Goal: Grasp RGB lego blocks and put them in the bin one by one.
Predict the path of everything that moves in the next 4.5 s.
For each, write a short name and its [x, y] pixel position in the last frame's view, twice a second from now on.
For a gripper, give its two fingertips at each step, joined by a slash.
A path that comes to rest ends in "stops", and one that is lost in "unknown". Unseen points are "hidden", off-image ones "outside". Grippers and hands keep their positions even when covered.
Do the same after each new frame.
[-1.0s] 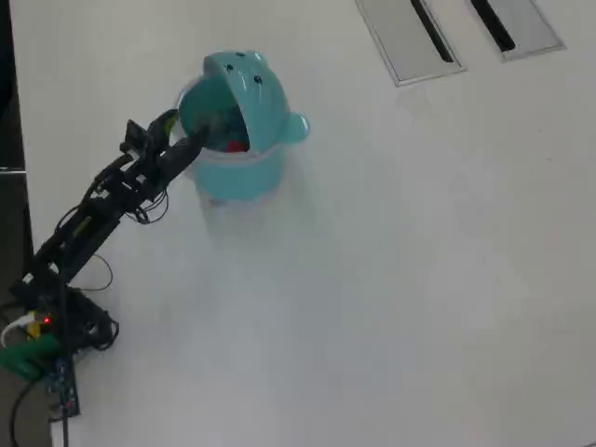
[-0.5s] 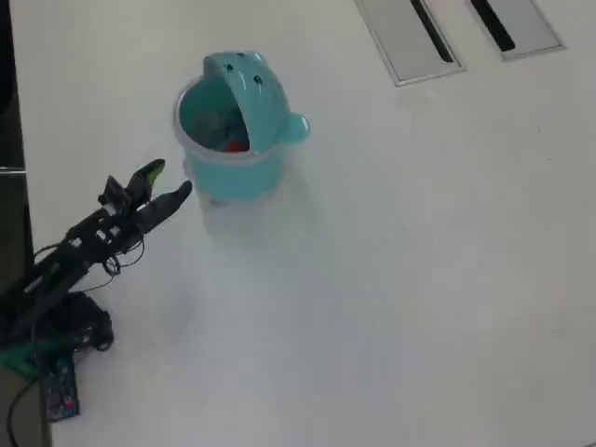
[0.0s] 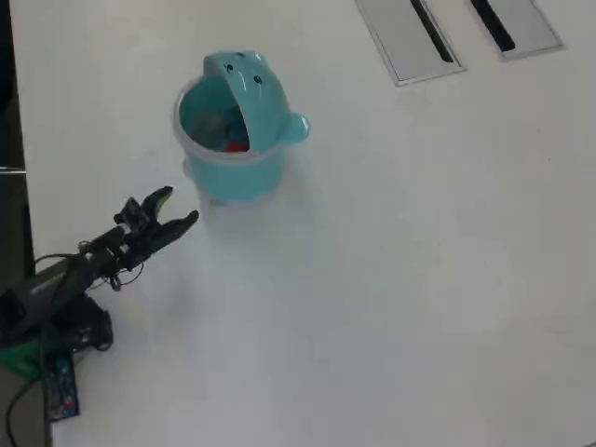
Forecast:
gripper: [176, 187]/[192, 204] [186, 213]/[198, 233] [183, 237]/[193, 259] [185, 243]/[193, 265] [187, 245]/[194, 268] [193, 262]/[191, 284] [190, 278]/[182, 298] stops

